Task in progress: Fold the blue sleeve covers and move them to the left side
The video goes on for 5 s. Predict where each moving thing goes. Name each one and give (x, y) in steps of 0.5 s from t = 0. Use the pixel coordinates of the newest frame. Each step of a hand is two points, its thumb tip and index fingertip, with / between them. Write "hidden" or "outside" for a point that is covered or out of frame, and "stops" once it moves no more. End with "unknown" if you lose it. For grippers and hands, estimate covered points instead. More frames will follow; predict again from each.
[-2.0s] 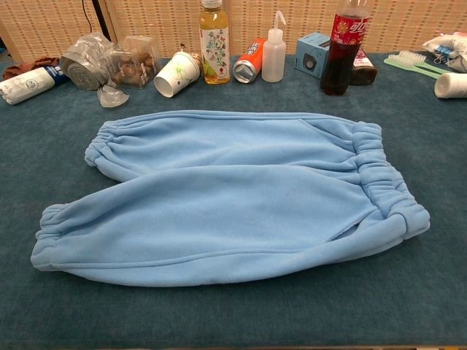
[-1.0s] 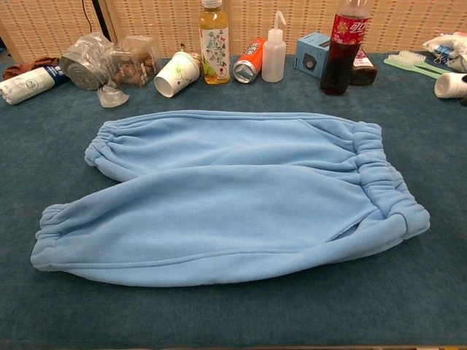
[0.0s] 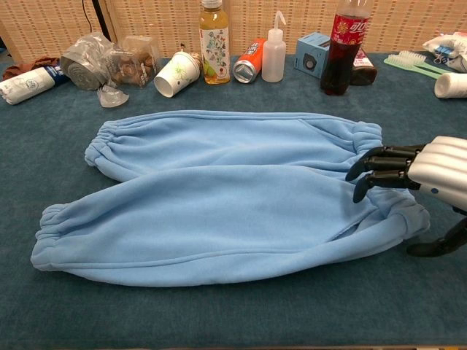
light blue fleece garment with elastic cuffs: (230, 195) (230, 195) (229, 191) (228, 187) (228, 186) (229, 184) (232, 181) (238, 176) (235, 166) (239, 157) (241, 149)
left robot hand: outside outside outside (14, 237)/(60, 145) (41, 276)/(97, 190) (57, 272)/(101, 215) (72, 243)/(91, 228) (69, 209)/(87, 196) (55, 150)/(66, 135) (77, 125)/(86, 109) (96, 109)/(102, 95)
right robot hand: (408, 250)/(355, 201) (384, 239)/(386, 222) (383, 221)/(394, 210) (387, 207)/(398, 196) (388, 202)/(399, 190) (389, 201)/(401, 190) (390, 201)/(402, 190) (396, 195)/(409, 184) (387, 173)/(405, 162) (367, 136)/(381, 126) (352, 120)/(363, 111)

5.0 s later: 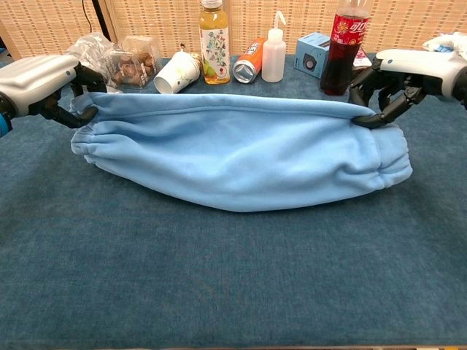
light blue fleece garment with elastic cuffs: (241, 149) (241, 142) (244, 146) (243, 149) (243, 149) (243, 149) (243, 150) (243, 150) (242, 151) (236, 151) (219, 145)
left robot hand: (96, 109)/(102, 95) (107, 104)/(112, 88) (114, 111)/(129, 68) (95, 114)/(111, 41) outside outside outside outside outside outside outside
right robot hand: (352, 120)/(363, 111) (343, 117)/(353, 107) (353, 122)/(337, 77) (390, 106)/(360, 34) (430, 138)/(376, 68) (422, 169)/(357, 106) (390, 184)/(324, 129) (374, 184)/(319, 145) (362, 170)/(332, 146) (351, 160)/(321, 133) (305, 132)/(273, 101)

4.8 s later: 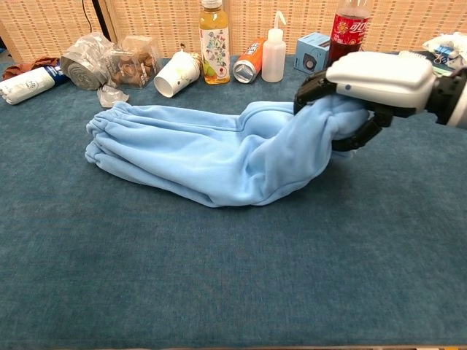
light blue fleece garment with elastic cuffs: (227, 149) (208, 138) (191, 133) (182, 134) (178, 134) (176, 133) (176, 133) (176, 133) (175, 134) (169, 136) (170, 139)
left robot hand: outside outside outside outside outside outside outside (118, 105)/(162, 11) (143, 146)/(199, 63) (100, 167)/(151, 89) (116, 172)/(156, 93)
right robot hand: (330, 145)/(298, 117) (269, 112)/(236, 78) (212, 96)/(179, 58) (179, 104)/(142, 58) (167, 85)/(134, 30) (228, 36)/(207, 0) (324, 2)/(314, 0) outside outside outside outside

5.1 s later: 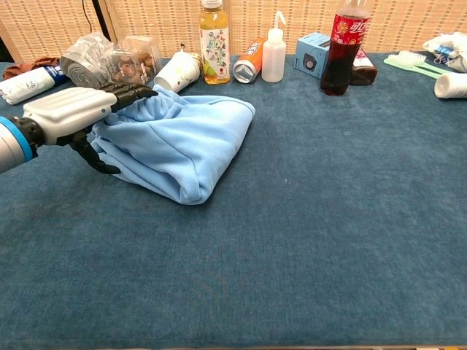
light blue fleece garment with elastic cuffs: (171, 139) (172, 140) (174, 139) (171, 136) (157, 124) (96, 113) (25, 122) (1, 142) (0, 149) stops
left robot hand: (120, 172)/(158, 94) (126, 174)/(163, 98) (129, 161)/(166, 101) (123, 148)/(156, 100) (107, 127)/(138, 79) (40, 104)/(70, 58) outside outside outside outside outside

